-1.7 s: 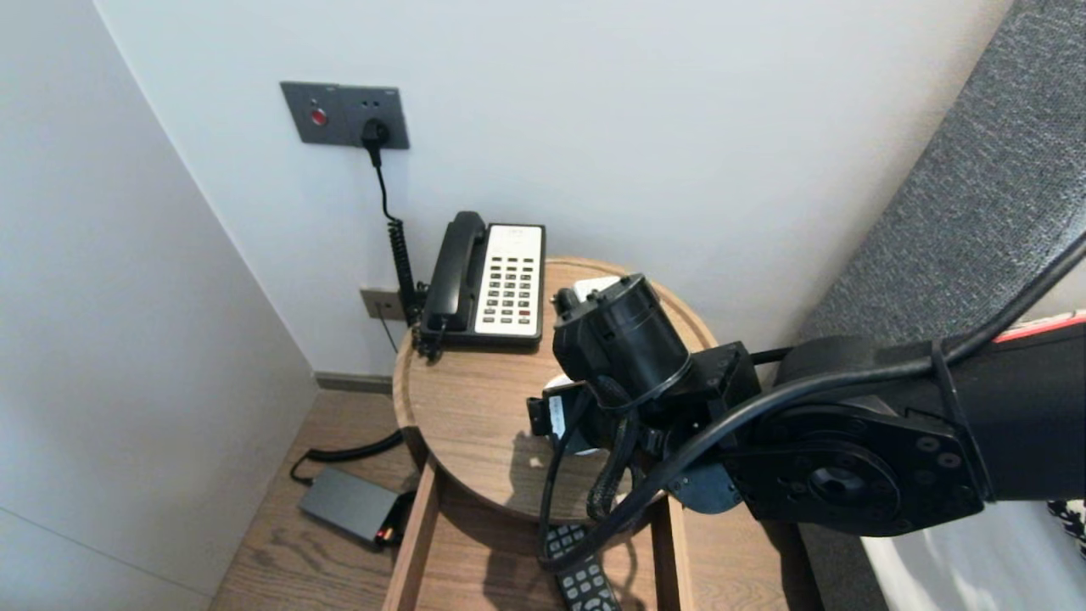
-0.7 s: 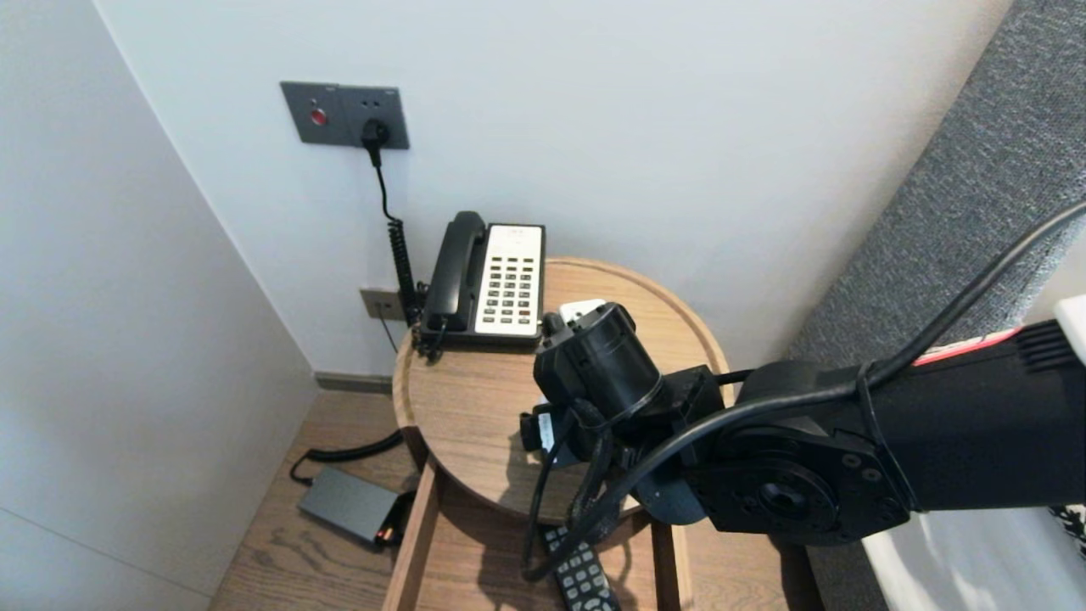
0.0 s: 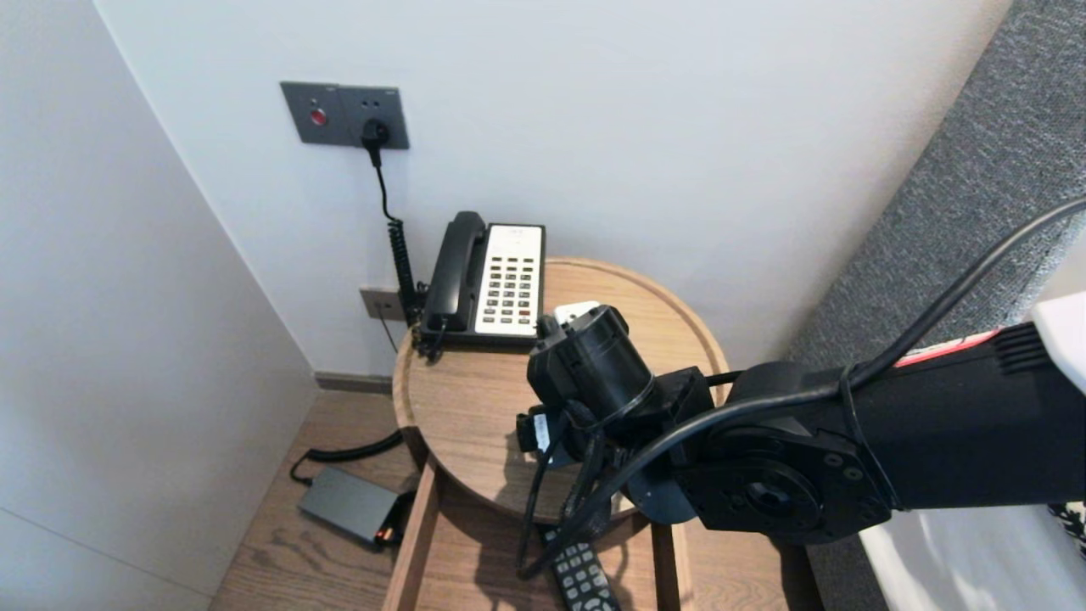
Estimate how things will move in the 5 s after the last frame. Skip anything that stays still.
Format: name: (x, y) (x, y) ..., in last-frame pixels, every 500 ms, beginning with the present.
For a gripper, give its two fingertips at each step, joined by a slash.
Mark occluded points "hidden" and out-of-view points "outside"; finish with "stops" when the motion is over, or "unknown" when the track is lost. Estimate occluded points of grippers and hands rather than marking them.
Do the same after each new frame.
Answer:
round white container: (577, 417) (573, 415) (568, 412) (525, 482) (499, 524) hidden hidden hidden hidden hidden hidden
robot's right gripper: (523, 415)/(613, 393) (536, 414)/(607, 397) (524, 408)/(601, 389) (480, 480)/(564, 443) (438, 585)/(528, 519) outside/(516, 561) outside/(509, 575) outside/(488, 574) outside/(490, 583) outside/(489, 578) outside/(499, 578)

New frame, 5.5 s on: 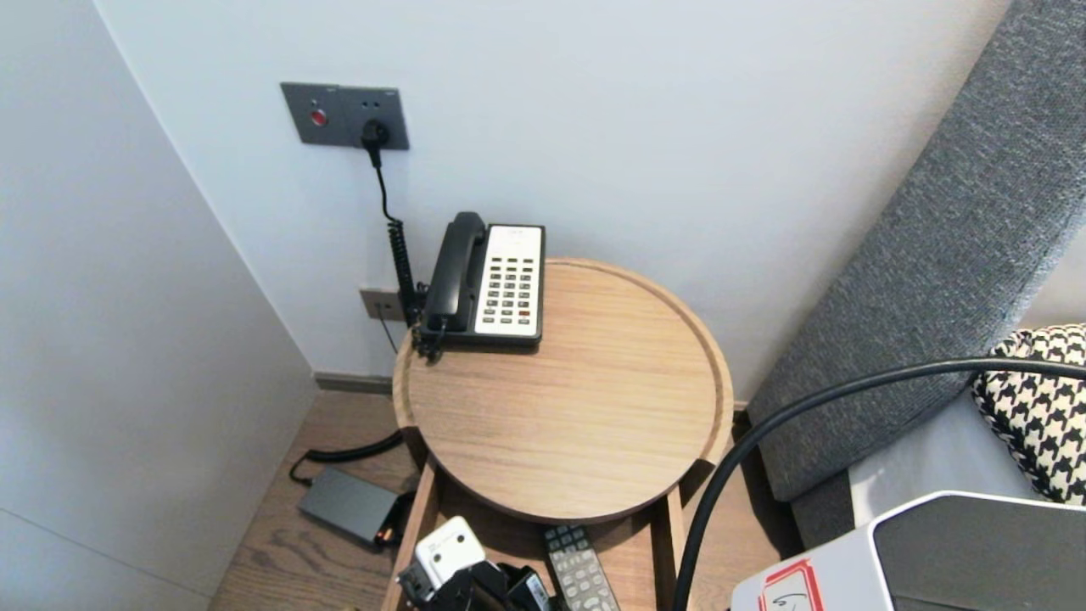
robot's right gripper: outside/(499, 580) outside/(500, 581) outside/(504, 580) outside/(507, 575) outside/(504, 562) outside/(511, 551) outside/(545, 544) (513, 603)/(607, 519) (571, 519)/(664, 470) (633, 465)/(694, 446) (713, 452)/(716, 451)

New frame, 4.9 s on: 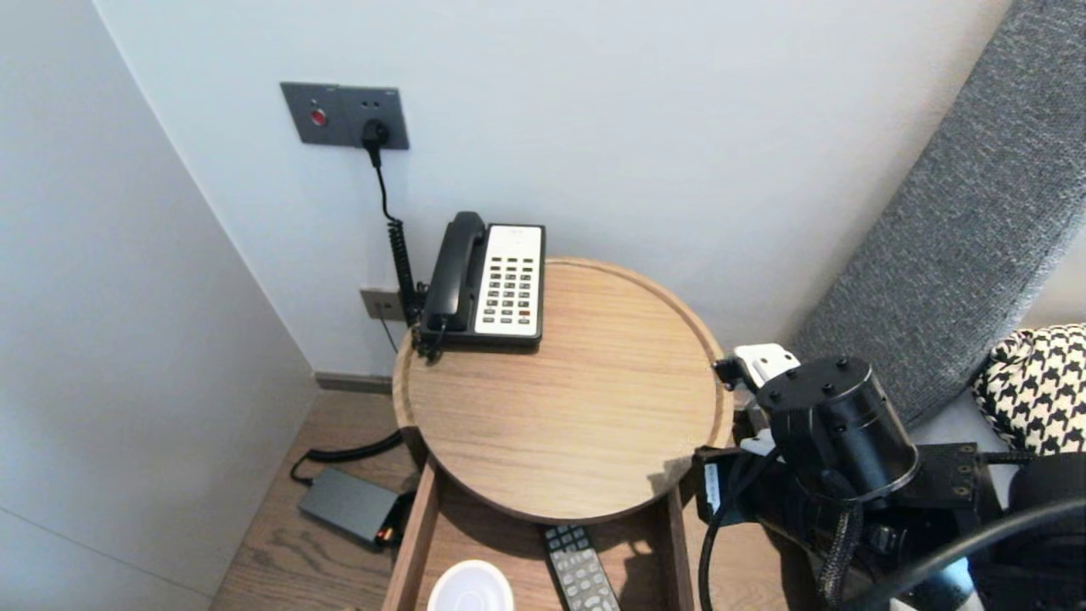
round white container: (470, 603) (470, 603) (470, 603) (470, 603) (470, 603) (470, 603) (470, 603) (470, 600) (470, 589) (480, 549) hidden
curved wooden drawer: (540, 580) (540, 580) (540, 580) (540, 580) (540, 580) (540, 580) (540, 580) (540, 579) (540, 574) (542, 560) (547, 533)
grey remote control: (585, 582) (585, 582) (585, 582) (585, 582) (585, 582) (585, 582) (585, 582) (586, 581) (587, 576) (597, 556) hidden
robot's right gripper: (701, 451)/(704, 451) (789, 461)/(793, 461) (841, 544)/(845, 544) outside outside outside outside outside outside outside (676, 566)/(679, 565)

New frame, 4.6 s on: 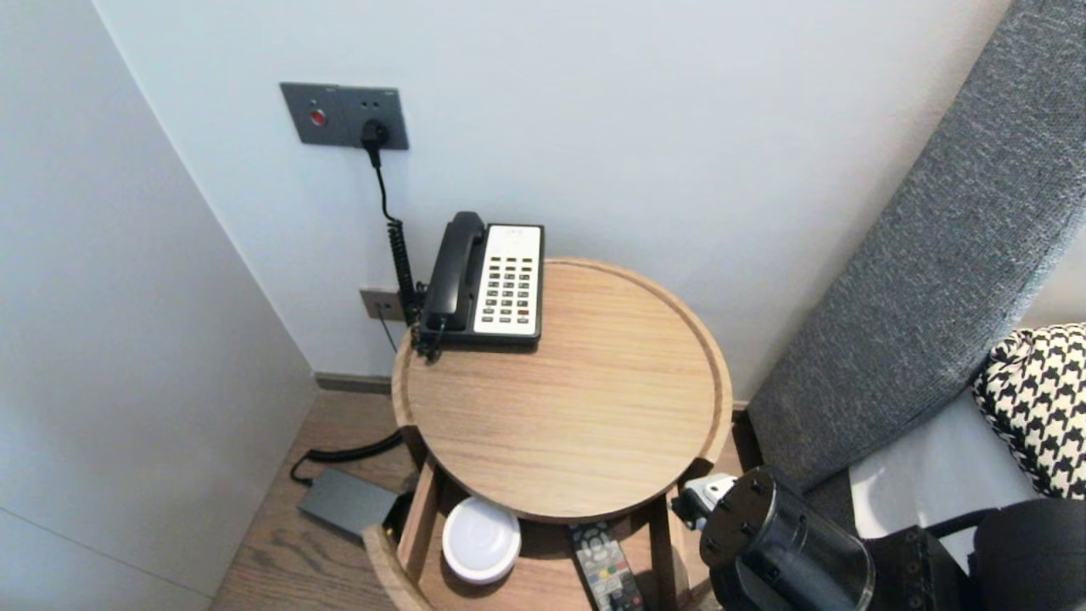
curved wooden drawer: (543, 557) (548, 527) (552, 507) stops
robot's right gripper: outside (672, 556)/(675, 555) (665, 517)/(668, 517) (679, 528)/(683, 527) (787, 513)/(790, 513) (927, 487)/(931, 488) (974, 531)/(978, 532) outside outside outside outside

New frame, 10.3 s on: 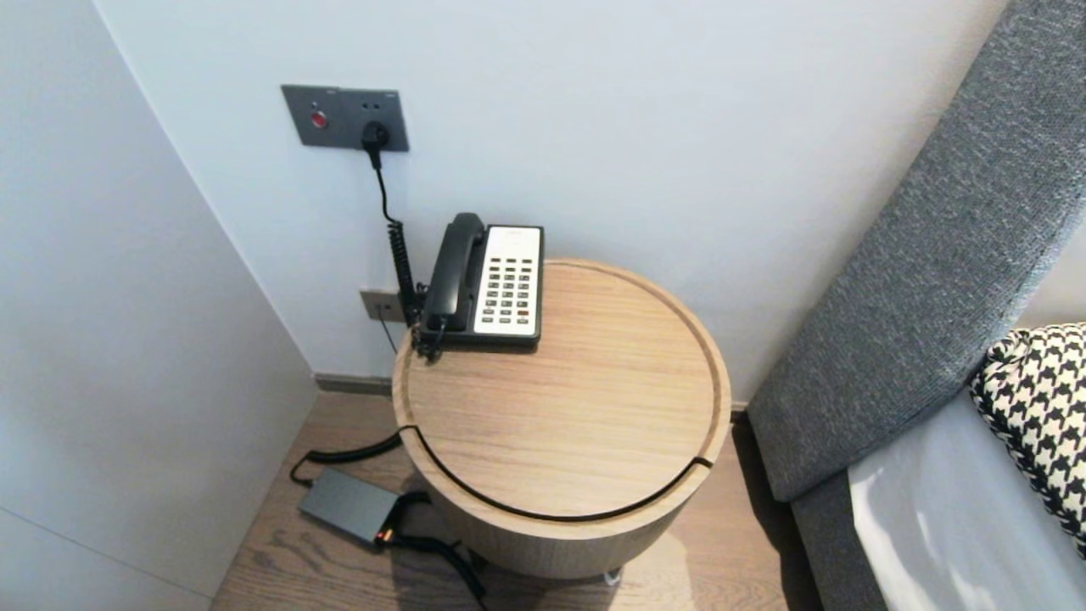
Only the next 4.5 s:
round white container: hidden hidden hidden hidden hidden hidden hidden hidden (489, 494) (485, 527)
curved wooden drawer: (553, 502) (553, 502) (553, 502) (553, 502) (553, 502) (553, 502) (553, 503) (553, 507) (550, 536) (546, 555)
grey remote control: hidden hidden hidden hidden hidden hidden hidden hidden (602, 513) (601, 539)
robot's left gripper: outside outside (176, 477)/(178, 476) (394, 453)/(396, 453) (488, 446)/(490, 446) (497, 472)/(499, 472) (498, 489)/(500, 489) (492, 508)/(494, 508) (476, 536)/(478, 536) (463, 590)/(465, 590)

